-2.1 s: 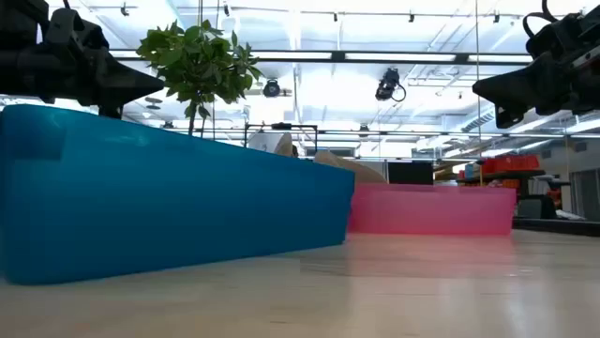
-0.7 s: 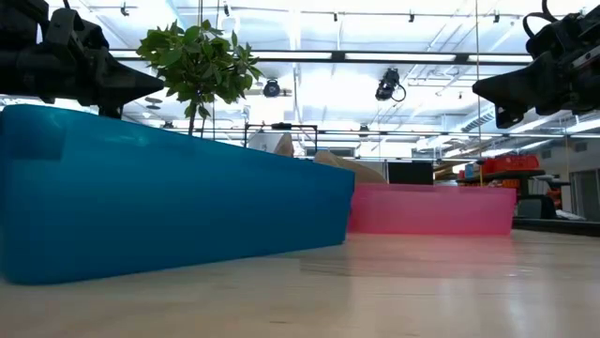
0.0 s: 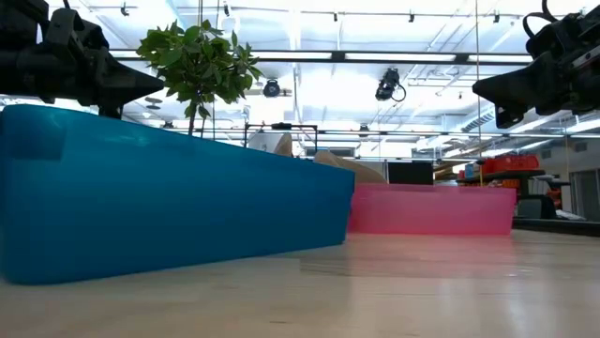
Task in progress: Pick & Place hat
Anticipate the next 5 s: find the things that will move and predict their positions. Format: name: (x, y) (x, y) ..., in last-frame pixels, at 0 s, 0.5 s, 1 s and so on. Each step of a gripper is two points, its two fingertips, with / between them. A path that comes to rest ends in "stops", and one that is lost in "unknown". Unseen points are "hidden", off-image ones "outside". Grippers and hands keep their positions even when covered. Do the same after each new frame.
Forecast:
robot's left gripper: (167, 87)/(167, 87) (167, 86)/(167, 86) (166, 84)/(166, 84) (167, 87)/(167, 87) (165, 89)/(165, 89) (160, 50)/(160, 50) outside outside outside outside outside
robot's right gripper: (473, 89)/(471, 91) (473, 89)/(471, 91) (473, 89)/(471, 91) (471, 91)/(469, 93) (461, 86)/(460, 90) (457, 26)/(455, 42) outside/(421, 18) (387, 27)/(394, 37) (374, 74)/(377, 79) (363, 129)/(364, 131) (364, 163)/(364, 164)

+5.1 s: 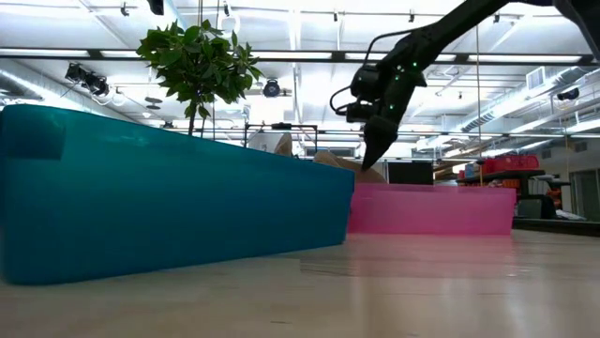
tan baseball cap: (345, 178) (343, 179) (334, 134) (323, 55) (312, 6) (296, 3) (280, 1) (269, 0) (264, 0) (229, 0) (174, 0)
robot's right gripper: (363, 168)/(363, 169) (361, 169)/(361, 169) (356, 116)/(356, 116) (358, 28)/(358, 28) outside outside outside outside outside outside outside

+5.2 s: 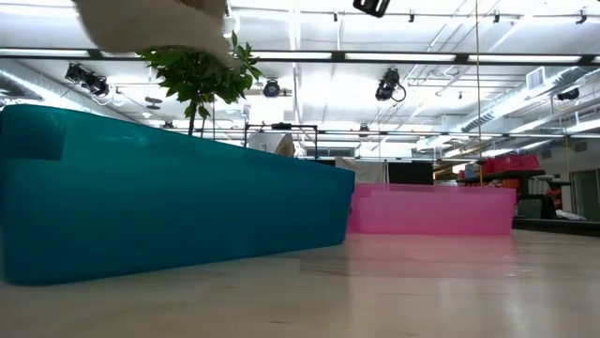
tan baseball cap: (152, 0) (134, 0) (220, 19) (266, 33) (187, 42) (145, 33) (169, 60) (171, 82) (208, 96) (235, 131) (241, 150)
robot's left gripper: outside outside outside outside outside outside outside outside (198, 20)/(195, 16) (233, 97)/(231, 95) (252, 126)/(250, 124)
robot's right gripper: outside outside/(358, 5) outside/(362, 13) outside/(375, 14) outside/(375, 7) stops

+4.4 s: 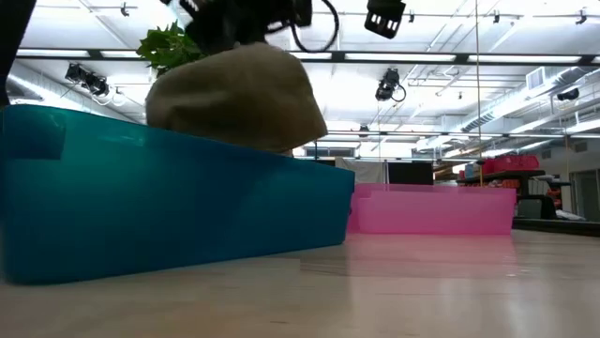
tan baseball cap: (234, 127) (240, 146) (246, 161) (256, 160) (260, 163) (263, 171) (267, 179) (267, 192) stops
robot's left gripper: (230, 76)/(228, 73) (251, 124)/(249, 122) (234, 132)/(233, 130) (266, 124)/(265, 122) (270, 140)/(268, 138) (273, 142)/(266, 135) (288, 143)/(267, 120) (294, 120)/(274, 98) (282, 58)/(275, 39) (241, 41)/(242, 32) (221, 29)/(221, 28)
robot's right gripper: outside/(373, 7) outside/(374, 7) outside/(374, 7) outside/(373, 7) outside/(371, 6) outside/(372, 6) outside/(372, 6) outside/(374, 9) outside/(383, 16) outside/(405, 15) (388, 36)/(390, 61)

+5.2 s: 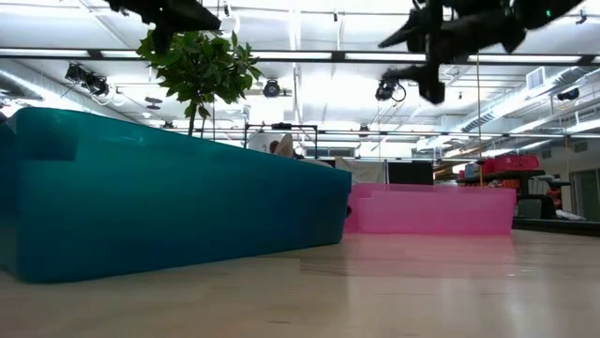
small tan plush toy: hidden hidden hidden hidden hidden hidden hidden hidden (192, 111) (212, 69) (245, 0)
robot's left gripper: (223, 27)/(223, 26) (228, 36)/(228, 36) (228, 43)/(228, 41) (222, 57)/(219, 46) (193, 115)/(166, 110) (195, 154)/(163, 149) (181, 179)/(151, 178) (166, 180)/(164, 180) (166, 132)/(164, 132) (222, 26)/(221, 26) outside
robot's right gripper: (379, 46)/(381, 75) (373, 40)/(373, 69) (369, 49)/(371, 76) (370, 45)/(371, 73) (371, 43)/(372, 72) (371, 42)/(372, 72) (371, 42)/(372, 71) (371, 42)/(372, 71) (371, 42)/(372, 71) (371, 39)/(372, 69) (373, 19)/(369, 51)

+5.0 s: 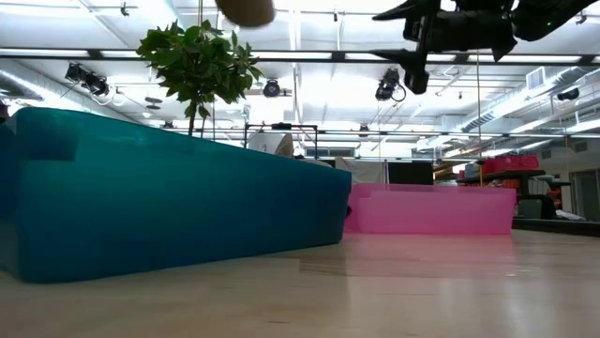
robot's right gripper: (373, 19)/(369, 51) outside outside outside outside outside outside outside outside outside outside

